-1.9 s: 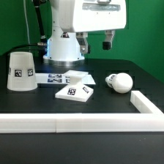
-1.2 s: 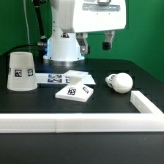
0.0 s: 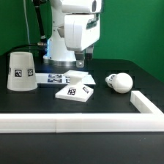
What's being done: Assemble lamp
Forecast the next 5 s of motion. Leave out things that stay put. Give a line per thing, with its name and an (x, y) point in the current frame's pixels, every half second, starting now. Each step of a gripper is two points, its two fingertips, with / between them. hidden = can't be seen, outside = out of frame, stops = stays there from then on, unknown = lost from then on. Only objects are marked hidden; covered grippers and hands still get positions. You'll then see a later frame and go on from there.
white lamp base: (75, 88) (75, 88) (75, 88) (75, 88) (75, 87) (78, 91) (84, 96) (87, 98) (101, 100) (117, 102) (124, 104)
gripper: (81, 66)/(88, 60) (73, 72)/(79, 66) (73, 77)/(79, 70) (73, 79)/(79, 72) (73, 78)/(78, 73) (73, 78)/(78, 73) (79, 84)/(84, 79) (85, 87)/(91, 81) (93, 89)/(107, 84) (108, 90)/(130, 87) (113, 92)/(135, 89)

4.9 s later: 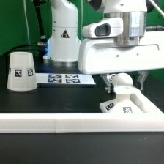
gripper: (113, 91)/(135, 89) (114, 92)/(137, 90) (110, 90)/(138, 87) (112, 71)/(137, 68) (118, 71)/(141, 68) (115, 77)/(134, 72) (114, 78)/(133, 73) (117, 75)/(136, 70) (117, 75)/(136, 70) (116, 77)/(134, 71) (116, 84)/(134, 77)

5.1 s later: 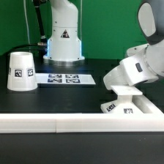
white lamp bulb: hidden hidden hidden (117, 64) (116, 66) (111, 55) (111, 54) (117, 50) (119, 51) (122, 52) (130, 57)
gripper: (116, 85)/(134, 79) (117, 87)/(134, 81) (117, 85)/(132, 80) (109, 65)/(127, 60) (109, 69)/(127, 64) (104, 54)/(124, 50) (102, 55)/(122, 52) (107, 43)/(129, 42) (110, 41)/(132, 40) (112, 41)/(135, 41) (120, 45)/(142, 45)

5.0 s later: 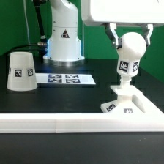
white lamp bulb: (130, 57) (131, 59) (129, 66) (129, 66) (129, 66) (129, 66) (129, 66) (130, 66) (129, 66) (128, 67) (128, 67)
gripper: (120, 45)/(142, 45) (121, 49)/(142, 48) (119, 56)/(140, 55) (120, 56)/(141, 56) (118, 54)/(141, 55) (117, 50)/(142, 51) (116, 45)/(141, 46) (115, 51)/(139, 50) (117, 57)/(141, 53) (115, 61)/(140, 56) (116, 64)/(141, 59)

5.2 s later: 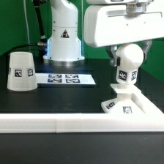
white lamp base: (124, 102) (123, 103) (124, 102) (125, 102) (126, 103) (126, 105) stops
white lamp bulb: (129, 67) (126, 67) (126, 66) (125, 66) (125, 67) (125, 68) (125, 69) (126, 69) stops
gripper: (118, 64)/(139, 60) (115, 64)/(137, 60) (113, 61)/(139, 60) (112, 61)/(138, 60) (114, 62)/(138, 61) (116, 64)/(135, 63) (118, 64)/(141, 62) (112, 67)/(144, 62) (112, 66)/(145, 60) (110, 65)/(139, 59) (115, 66)/(137, 61)

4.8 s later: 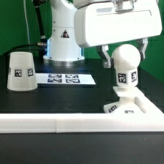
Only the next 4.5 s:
white lamp bulb: (126, 68) (127, 68) (126, 68) (126, 68) (127, 68) (128, 68) (126, 67) (128, 69) (128, 70) (131, 70)
gripper: (112, 66)/(137, 60) (118, 67)/(134, 62) (124, 67)/(132, 63) (125, 66)/(131, 63) (122, 66)/(139, 63) (116, 65)/(141, 63) (112, 65)/(140, 63) (114, 67)/(141, 65) (118, 68)/(140, 67) (118, 67)/(143, 66)

